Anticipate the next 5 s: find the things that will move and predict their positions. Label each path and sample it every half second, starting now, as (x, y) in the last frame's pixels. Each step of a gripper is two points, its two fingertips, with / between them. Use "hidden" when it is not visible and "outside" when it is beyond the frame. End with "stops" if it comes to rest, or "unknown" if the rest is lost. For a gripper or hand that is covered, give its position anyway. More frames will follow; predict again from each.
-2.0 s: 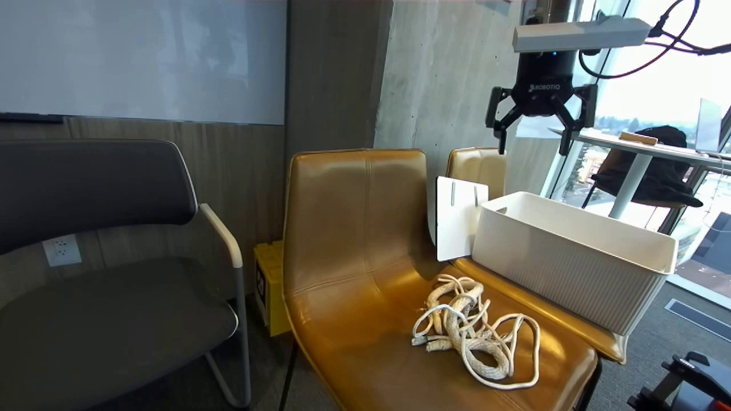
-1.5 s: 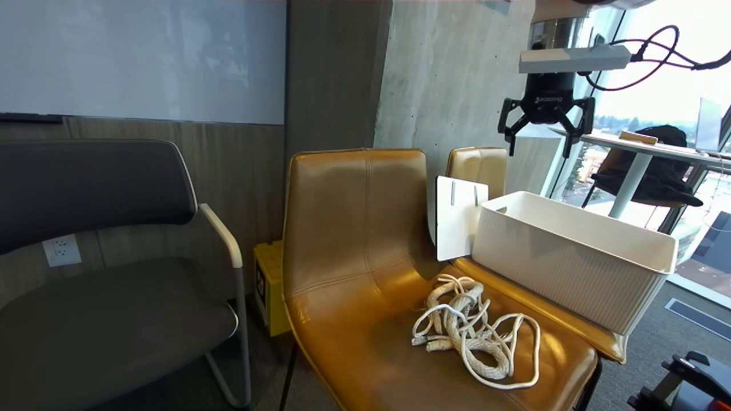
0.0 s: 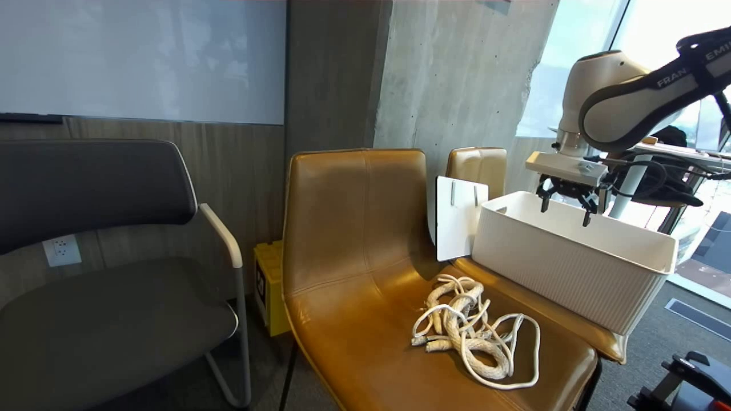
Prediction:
gripper: (585, 224)/(546, 212) (583, 242)/(551, 227) (573, 235)/(547, 218) (567, 238)/(543, 221) (562, 256)/(540, 239) (561, 265)/(539, 249) (556, 266)/(543, 256) (549, 260)/(549, 260) (546, 254)/(545, 254) (543, 238)/(539, 234) (553, 250)/(536, 237)

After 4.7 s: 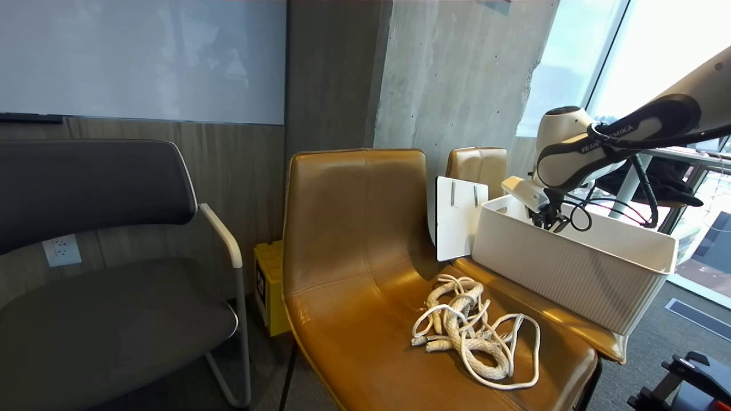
thick white rope: hidden hidden hidden hidden hidden hidden (529, 194) (492, 156) (431, 127) (403, 126) (418, 152)
gripper: (546, 240)/(538, 234) (557, 254)/(536, 238) (562, 261)/(539, 244) (557, 262)/(545, 253) (550, 257)/(548, 255) (537, 225)/(534, 223) (539, 164)/(536, 162) (513, 111)/(510, 109) (446, 73)/(441, 70) (386, 24)/(378, 20) (442, 37)/(435, 33)

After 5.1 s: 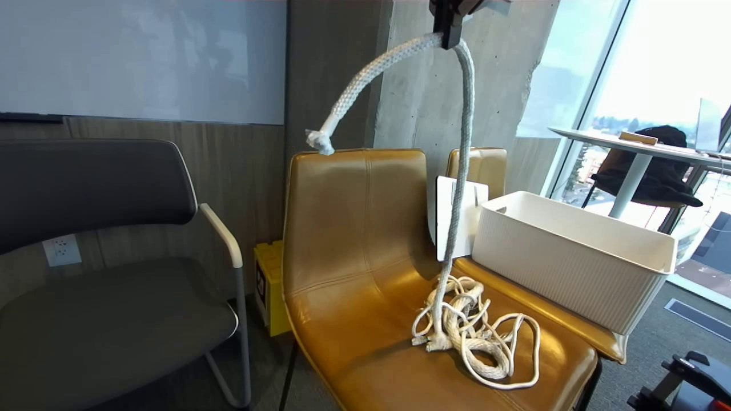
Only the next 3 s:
thick white rope: (420, 155) (444, 219) (451, 269) (451, 298) (445, 308) stops
gripper: (450, 43)/(444, 39) (483, 145)/(477, 142) (491, 212)/(487, 207) (477, 257)/(475, 253) (444, 263)/(432, 243) (456, 255)/(420, 222) (474, 231)/(425, 202)

